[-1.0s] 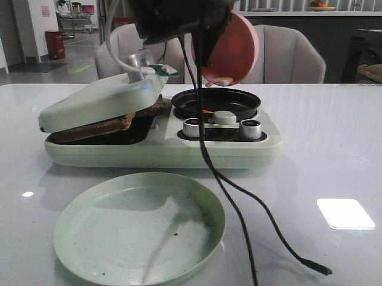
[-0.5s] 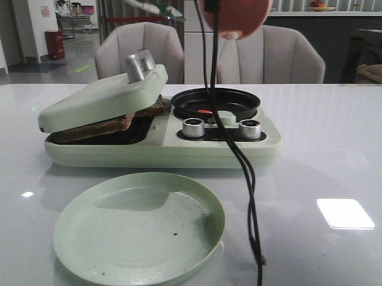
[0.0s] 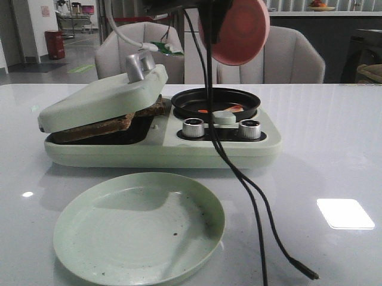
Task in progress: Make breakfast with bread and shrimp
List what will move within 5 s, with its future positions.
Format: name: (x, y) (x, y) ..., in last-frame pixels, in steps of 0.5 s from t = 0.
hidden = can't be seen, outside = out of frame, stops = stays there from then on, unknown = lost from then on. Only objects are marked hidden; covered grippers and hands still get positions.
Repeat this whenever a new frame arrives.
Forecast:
pink bowl: (234, 30) (246, 25) (317, 108) (360, 163) (358, 171) stops

